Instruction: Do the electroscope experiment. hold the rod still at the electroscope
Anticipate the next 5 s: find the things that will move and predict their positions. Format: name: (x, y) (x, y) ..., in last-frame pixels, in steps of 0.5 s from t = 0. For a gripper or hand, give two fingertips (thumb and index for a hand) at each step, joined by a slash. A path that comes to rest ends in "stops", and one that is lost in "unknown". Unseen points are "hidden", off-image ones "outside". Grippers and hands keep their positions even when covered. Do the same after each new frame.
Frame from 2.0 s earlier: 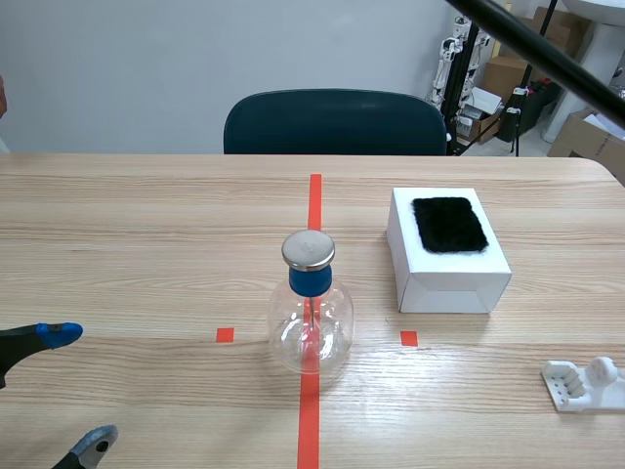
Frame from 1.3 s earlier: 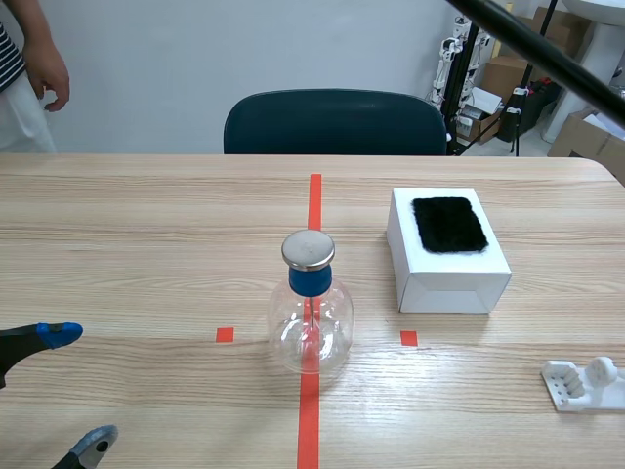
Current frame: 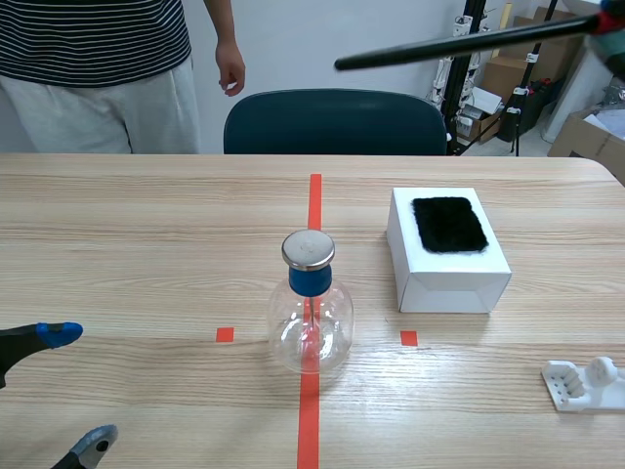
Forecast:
black rubber rod: (477, 43) (411, 118) (408, 141) (405, 163) (402, 180) stops
hand on the left: outside (3, 122)/(0, 126) (95, 154)/(93, 174) (187, 186)/(186, 223) (257, 215)/(265, 260) (253, 229)/(287, 259) outside outside outside outside outside
hand on the right: (224, 88)/(227, 94) (192, 97)/(195, 106) (183, 89)/(186, 97) (173, 81)/(177, 88) (167, 75)/(170, 82) (170, 76)/(173, 83) (179, 85)/(182, 93) (192, 100)/(196, 110) (145, 108)/(152, 118) (92, 109)/(99, 117) (90, 113)/(93, 119)
robot's right gripper: (604, 30)/(613, 9) (523, 88)/(527, 72) (499, 117)/(500, 103) (497, 127)/(497, 114) (498, 134)/(497, 122) stops

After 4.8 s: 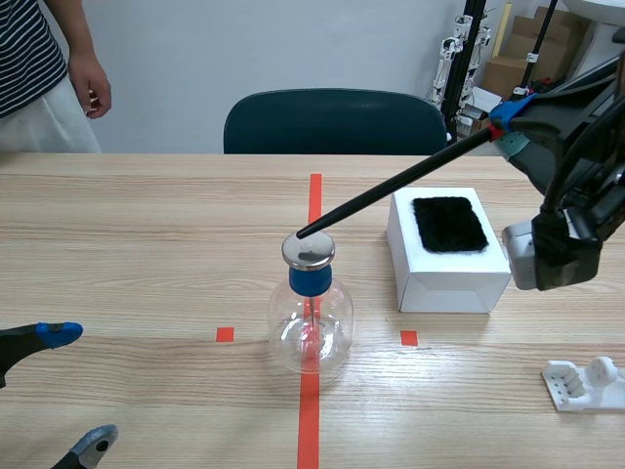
black rubber rod: (402, 180) (400, 172) (414, 90) (433, 1) hidden hidden (593, 95) (600, 95) stops
hand on the right: (86, 110)/(89, 116) (97, 117)/(102, 124) (103, 118)/(108, 127) (96, 119)/(102, 127) (89, 121)/(96, 129) outside outside outside outside outside outside
robot's right gripper: (499, 133)/(498, 121) (498, 133)/(497, 121) (528, 50)/(530, 32) outside outside outside outside outside stops

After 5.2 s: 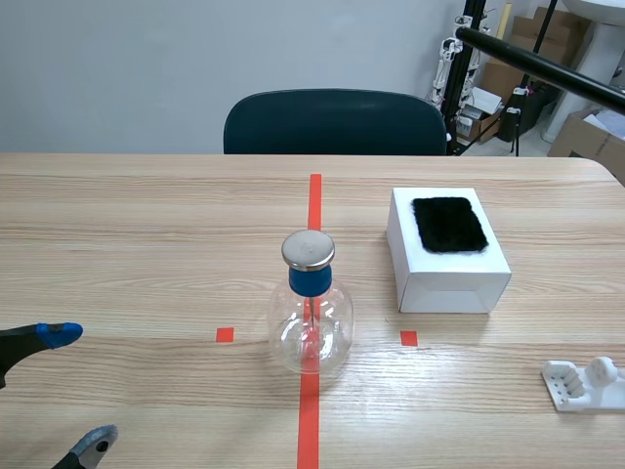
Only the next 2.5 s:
black rubber rod: (603, 94) (577, 113) (552, 133) (547, 137) stops

